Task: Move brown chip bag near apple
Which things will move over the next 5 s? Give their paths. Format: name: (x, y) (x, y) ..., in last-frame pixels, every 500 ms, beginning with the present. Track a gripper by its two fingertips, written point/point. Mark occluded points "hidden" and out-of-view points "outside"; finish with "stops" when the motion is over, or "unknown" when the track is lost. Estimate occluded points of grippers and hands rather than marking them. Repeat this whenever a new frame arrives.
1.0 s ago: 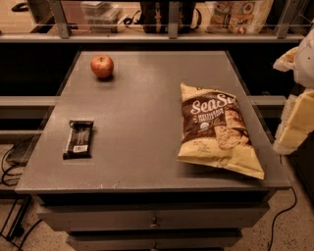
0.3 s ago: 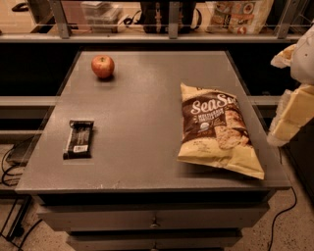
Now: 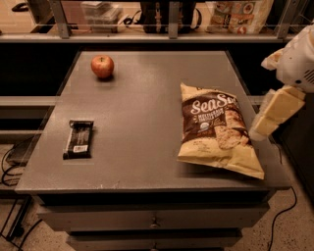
brown chip bag: (217, 130) (217, 130) (217, 130) (216, 130) (215, 130) (208, 112) (200, 94) (192, 77) (183, 64) (173, 67) (155, 63)
robot gripper: (255, 136)/(263, 64) (231, 135)/(247, 74) (222, 138)/(237, 86) (218, 140)/(228, 98) (214, 141)/(219, 110) (207, 120)/(212, 96) (200, 99)/(205, 82) (193, 81)/(197, 69) (183, 68)/(187, 58) (173, 71)/(178, 61) (156, 67)/(161, 58)

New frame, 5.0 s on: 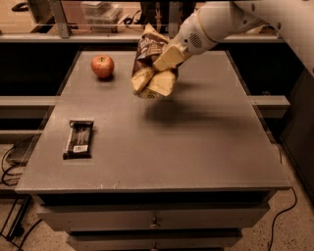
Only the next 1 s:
brown chip bag: (155, 63) (140, 57) (132, 56)
robot gripper: (156, 67)/(161, 58) (141, 62)/(146, 53) (132, 60)/(137, 52)

